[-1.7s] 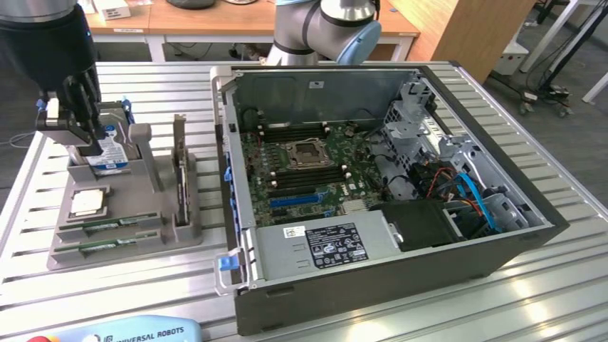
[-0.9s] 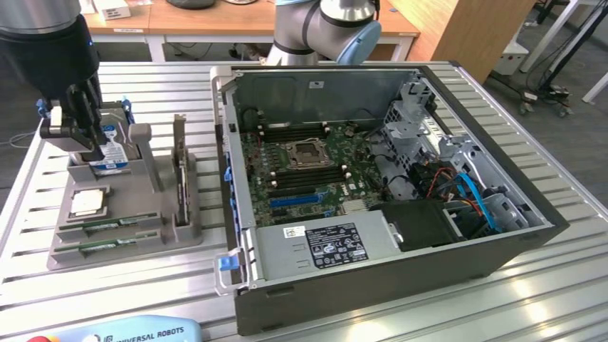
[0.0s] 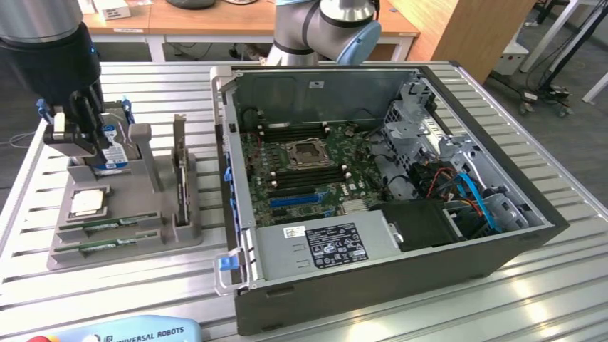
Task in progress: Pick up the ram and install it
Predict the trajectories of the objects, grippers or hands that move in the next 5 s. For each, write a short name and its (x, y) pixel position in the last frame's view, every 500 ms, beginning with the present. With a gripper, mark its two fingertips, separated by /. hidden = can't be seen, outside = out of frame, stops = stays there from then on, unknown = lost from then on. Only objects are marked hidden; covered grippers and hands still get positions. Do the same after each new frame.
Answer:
gripper: (100, 147)/(96, 162) (100, 149)/(97, 163) (100, 150)/(97, 165) (99, 153)/(96, 168) (99, 156)/(95, 171) (98, 159)/(94, 174) (97, 165)/(93, 181) (96, 169)/(92, 184) (97, 171)/(93, 186) (98, 173)/(95, 189) (100, 176)/(96, 192)

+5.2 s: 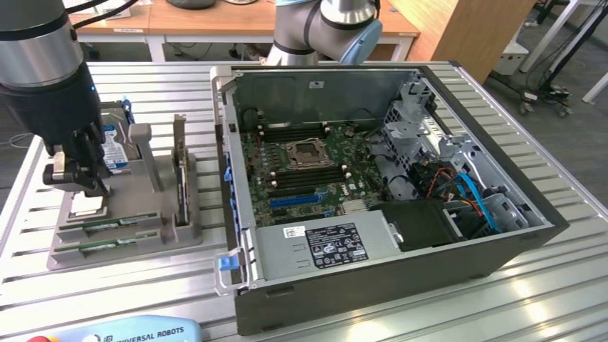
gripper: (100, 177)/(97, 193) (102, 180)/(98, 195) (103, 182)/(100, 198) (104, 185)/(101, 200) (105, 187)/(102, 202) (105, 187)/(102, 203) (105, 190)/(102, 205) (104, 194)/(100, 210) (103, 198)/(99, 214) (102, 202)/(98, 218) (102, 203)/(98, 219)

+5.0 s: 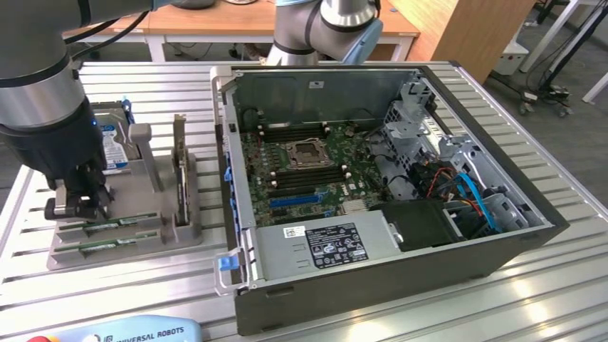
gripper: (102, 203)/(98, 219) (102, 204)/(99, 221) (104, 207)/(100, 223) (105, 209)/(102, 225) (105, 210)/(102, 226) (106, 210)/(103, 226) (107, 212)/(104, 229) stops

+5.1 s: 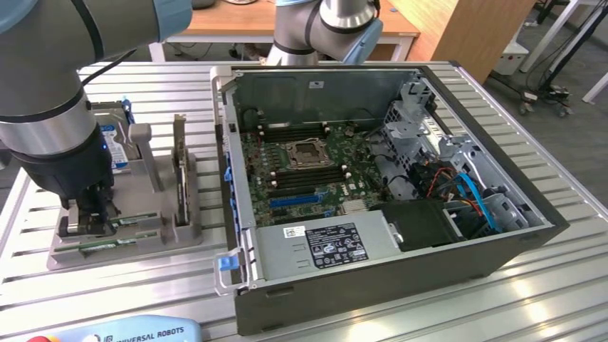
gripper: (109, 217)/(105, 233) (109, 217)/(106, 234) (110, 220)/(108, 236) (112, 222)/(109, 238) (113, 224)/(110, 240) (114, 226)/(111, 242) (115, 228)/(112, 244) (116, 229)/(113, 245) (116, 230)/(114, 245) (119, 229)/(116, 245) (122, 229)/(120, 245)

